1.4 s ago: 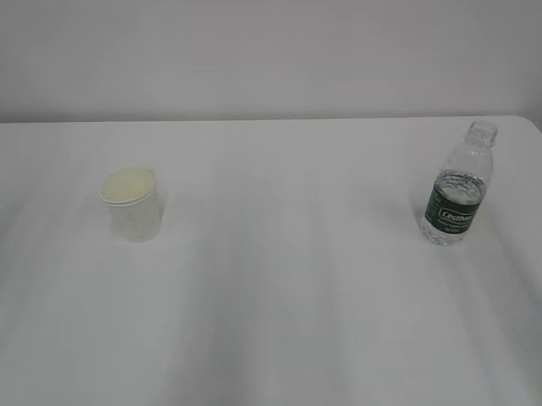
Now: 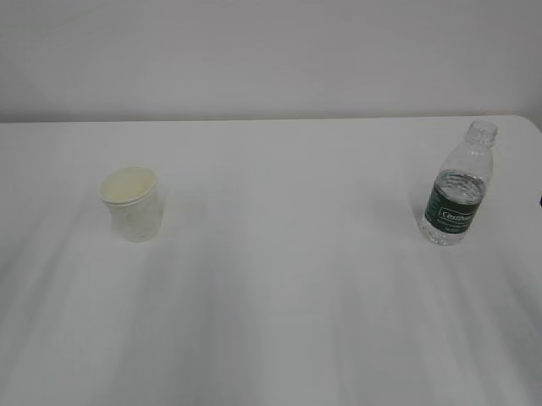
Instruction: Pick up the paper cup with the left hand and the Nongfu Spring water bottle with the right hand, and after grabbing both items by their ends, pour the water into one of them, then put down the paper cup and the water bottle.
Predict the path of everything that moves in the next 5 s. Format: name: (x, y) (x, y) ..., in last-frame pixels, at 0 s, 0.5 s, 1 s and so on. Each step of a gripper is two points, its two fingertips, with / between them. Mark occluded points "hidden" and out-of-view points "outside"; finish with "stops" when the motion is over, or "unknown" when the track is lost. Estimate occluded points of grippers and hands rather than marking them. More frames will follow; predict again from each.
robot's left gripper: outside outside/(17, 150) (23, 174)/(54, 183) (32, 224)/(61, 232) (41, 231)/(71, 241) stops
robot's right gripper: outside (526, 191)/outside (496, 218)/outside (484, 263)/(530, 262) (478, 267)/(527, 265) (451, 243)/(500, 241) (439, 235)/(485, 233) (426, 218)/(470, 217) (421, 200)/(462, 199) (417, 202)/(458, 201) (416, 196)/(457, 194)

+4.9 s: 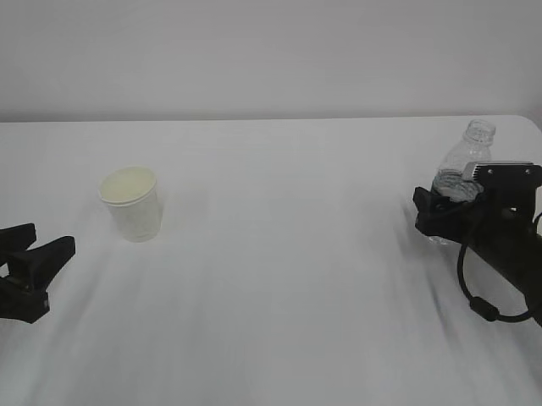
clear water bottle with green label: (457, 185) (461, 183) (455, 180) (467, 164) (488, 157) (507, 160) (527, 163) (528, 166) (528, 166) (528, 165) (530, 161)
robot's left gripper: (41, 231)/(72, 241) (41, 231)/(72, 241) (39, 231)/(71, 241) (39, 231)/(71, 241) (39, 231)/(71, 241) (52, 234)/(82, 247) (60, 238)/(89, 252) (56, 219)/(103, 232) (90, 225)/(132, 236) (110, 223)/(149, 234) (123, 211)/(160, 221)
robot's right gripper: (416, 196)/(457, 194) (421, 196)/(452, 194) (419, 199)/(448, 195) (424, 181)/(455, 174) (456, 160)/(491, 151) (477, 176)/(515, 168) (492, 176)/(532, 166) (490, 177)/(529, 167) (490, 176)/(529, 166) (490, 176)/(529, 166) (493, 171)/(532, 160)

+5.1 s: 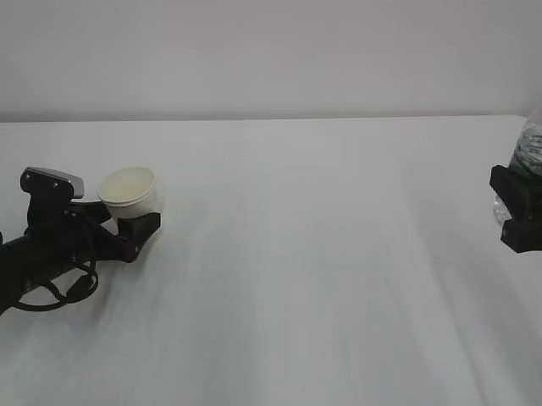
white paper cup: (132, 204) (132, 204) (131, 202) (133, 203) (136, 203) (150, 208) (193, 222) (236, 236) (278, 246) (320, 247) (355, 260)
clear water bottle with green label: (531, 160) (531, 160) (531, 160) (531, 160) (531, 160) (531, 160) (531, 162) (532, 164) (533, 167) (538, 174) (540, 182)
robot's left gripper: (125, 208)/(162, 218) (128, 210)/(164, 219) (129, 210)/(165, 218) (131, 201)/(165, 208) (140, 203)/(165, 210) (152, 208)/(175, 217) (168, 192)/(189, 203) (222, 213)/(238, 232) (294, 250)/(310, 277) (330, 248)/(346, 280) (383, 265)/(400, 305)
robot's right gripper: (494, 171)/(534, 160) (495, 171)/(535, 160) (495, 171)/(535, 160) (495, 171)/(535, 160) (495, 171)/(535, 160) (495, 171)/(535, 160) (495, 168)/(535, 157) (495, 168)/(535, 157) (498, 178)/(538, 167) (515, 180)/outside (515, 188)/outside

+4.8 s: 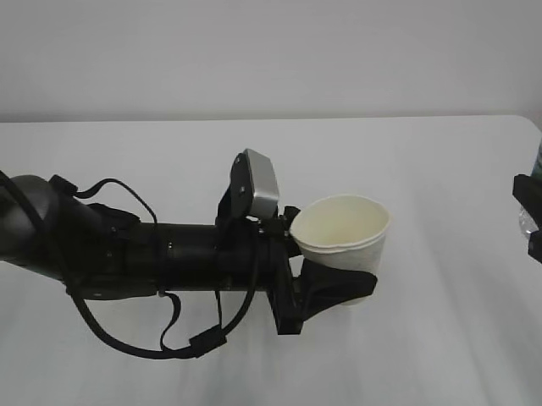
white paper cup: (341, 248) (369, 272) (376, 273) (389, 284) (402, 289) (404, 285) (406, 270) (417, 265) (421, 279) (422, 283) (423, 287)
clear water bottle with green label: (540, 178) (540, 187) (538, 181) (535, 181) (533, 187) (531, 192) (528, 198) stops
robot's left gripper: (362, 248)/(379, 285) (388, 275)/(405, 318) (393, 276)/(411, 318) (412, 297)/(429, 342) (419, 296)/(438, 341) (418, 295)/(437, 340) (418, 273)/(439, 315) (429, 268)/(449, 311) (434, 284)/(450, 331) (442, 286)/(459, 333) (439, 294)/(454, 341)
robot's right gripper: (516, 180)/outside (511, 203)/outside (509, 209)/outside (511, 213)/outside (512, 215)/outside (513, 216)/(540, 176) (513, 217)/(539, 176) (515, 217)/(538, 176) (516, 210)/(536, 167) (519, 199)/(539, 155) (522, 196)/(540, 152)

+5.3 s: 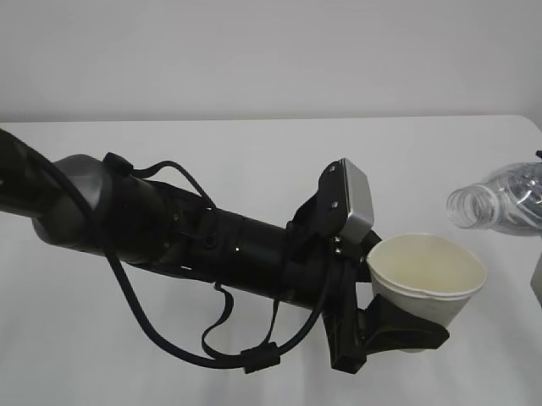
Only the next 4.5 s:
clear water bottle with green label: (525, 200) (528, 188) stops
robot's right gripper: (524, 195)/(539, 150) (534, 182)/outside (535, 177)/outside (533, 176)/outside stops

